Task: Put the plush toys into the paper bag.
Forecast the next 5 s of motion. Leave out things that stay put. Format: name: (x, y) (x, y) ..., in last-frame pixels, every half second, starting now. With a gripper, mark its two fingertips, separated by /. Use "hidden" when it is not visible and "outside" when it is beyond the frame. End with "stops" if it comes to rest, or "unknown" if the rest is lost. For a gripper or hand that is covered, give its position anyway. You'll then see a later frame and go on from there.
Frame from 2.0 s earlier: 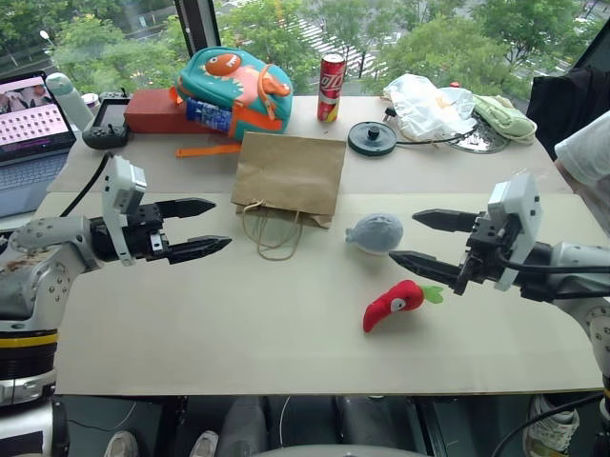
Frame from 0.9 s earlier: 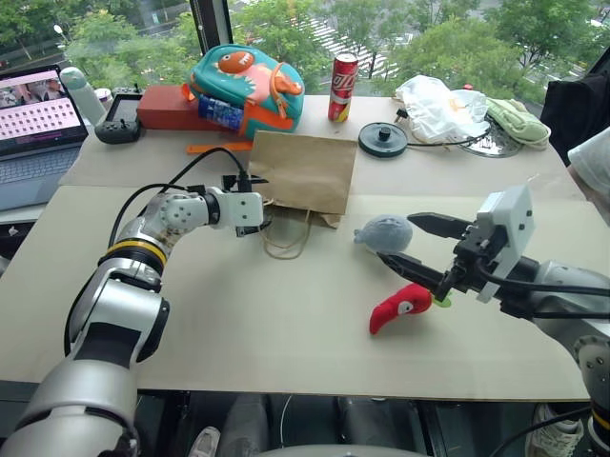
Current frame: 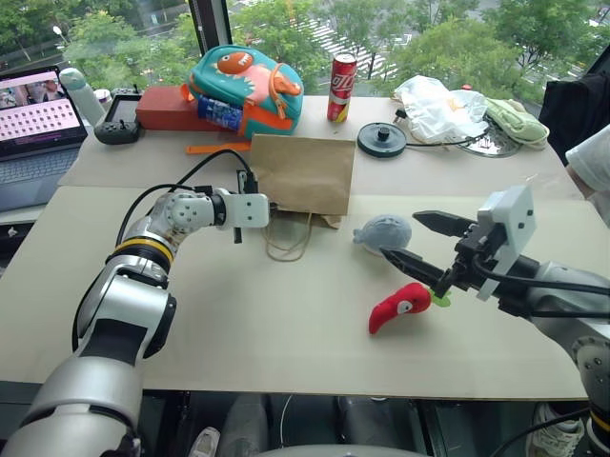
brown paper bag: (301, 177) (297, 185) (295, 199) (300, 200) (301, 201) (292, 194) (289, 194) (289, 196) (289, 196) (292, 196) (295, 195)
grey-blue plush toy: (379, 234) (379, 234) (382, 234) hidden (379, 233) (377, 232) (376, 232) (375, 232) (367, 231) (350, 224) (332, 217)
left gripper: (276, 204)/(277, 207) (278, 208)/(279, 210) (276, 184)/(277, 188) (282, 188)/(283, 191) (284, 182)/(285, 186) (274, 168)/(275, 171) (269, 172)/(271, 176) (269, 174)/(271, 178) (271, 172)/(273, 176) (274, 170)/(276, 173) (276, 167)/(278, 170)
right gripper: (413, 215)/(379, 248) (416, 212)/(382, 245) (378, 241)/(354, 264) (327, 228)/(324, 230) (315, 234)/(312, 237) (316, 243)/(313, 247) (346, 219)/(339, 223) (382, 208)/(365, 217) (375, 212)/(352, 230) (361, 207)/(341, 222) (347, 201)/(330, 214)

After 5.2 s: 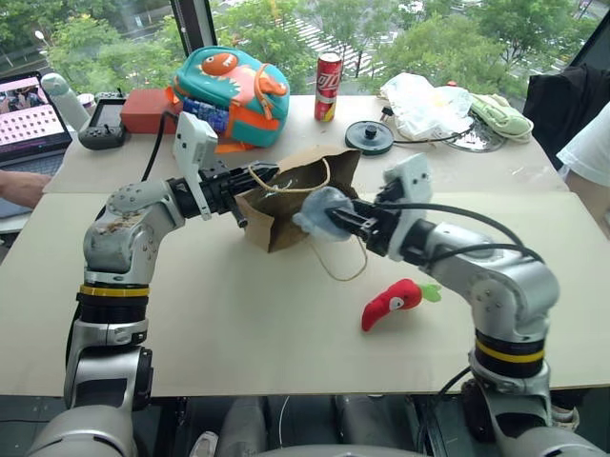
grey-blue plush toy: (325, 214) (311, 204) (306, 192) (306, 193) (306, 193) (306, 193) hidden hidden hidden (304, 192) (304, 192)
red chili plush toy: (401, 303) (401, 303) (401, 303) (401, 303) (399, 300) (391, 288) (363, 262) (322, 232) (288, 209) (281, 213) (281, 213)
right gripper: (341, 199)/(325, 211) (333, 184)/(314, 195) (335, 168)/(314, 178) (379, 235)/(360, 268) (395, 278)/(385, 307) (392, 275)/(386, 292) (362, 248)/(356, 263) (318, 215)/(311, 233) (291, 190)/(280, 210) (324, 205)/(297, 226) (323, 245)/(301, 265)

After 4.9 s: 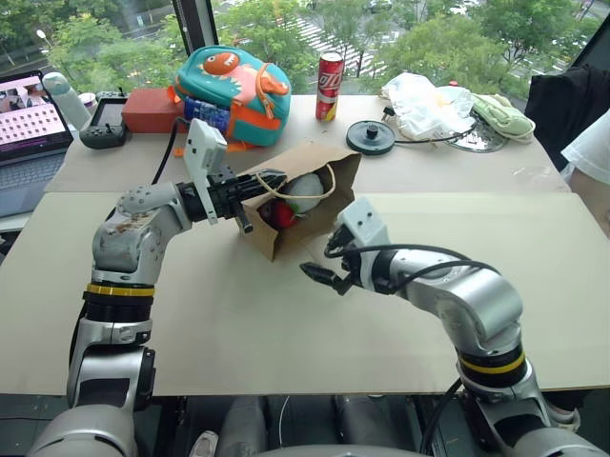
brown paper bag: (298, 198) (298, 198) (299, 196) (299, 197) (306, 211) (304, 217) stops
grey-blue plush toy: (304, 192) (304, 192) (305, 191) (309, 190) (314, 205) (316, 213) (316, 213) (316, 213) hidden hidden hidden
red chili plush toy: (281, 213) (281, 213) (285, 211) (298, 206) (297, 223) (295, 226) (295, 228) (295, 228) hidden hidden hidden
left gripper: (286, 173)/(288, 177) (286, 173)/(288, 177) (286, 169)/(288, 172) (283, 156)/(286, 159) (274, 179)/(279, 183) (271, 170)/(288, 176) (239, 188)/(257, 197) (232, 215)/(249, 232) (251, 228)/(268, 252) (271, 237)/(290, 267) (278, 225)/(303, 248)
right gripper: (325, 243)/(299, 266) (315, 253)/(306, 264) (316, 245)/(313, 249) (326, 198)/(323, 201) (317, 200)/(309, 209) (340, 184)/(309, 215) (382, 172)/(362, 197) (373, 235)/(367, 244) (332, 257)/(330, 261) (296, 228)/(295, 232) (294, 227)/(292, 230)

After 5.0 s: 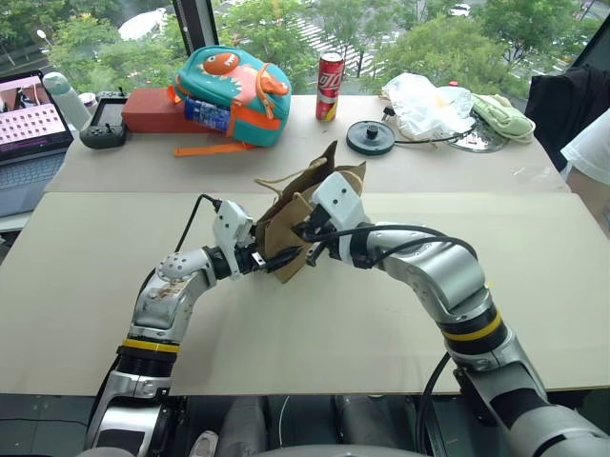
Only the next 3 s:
brown paper bag: (308, 216) (313, 216) (315, 214) (303, 244) (303, 276) stops
left gripper: (278, 225)/(303, 248) (290, 228)/(294, 232) (290, 227)/(293, 230) (267, 244)/(269, 248) (265, 272)/(266, 275) (254, 255)/(260, 280) (219, 224)/(220, 255)
right gripper: (294, 227)/(292, 230) (299, 229)/(297, 232) (344, 236)/(343, 240) (382, 236)/(381, 240) (390, 240)/(390, 244) (394, 242)/(394, 246) (401, 245)/(400, 249)

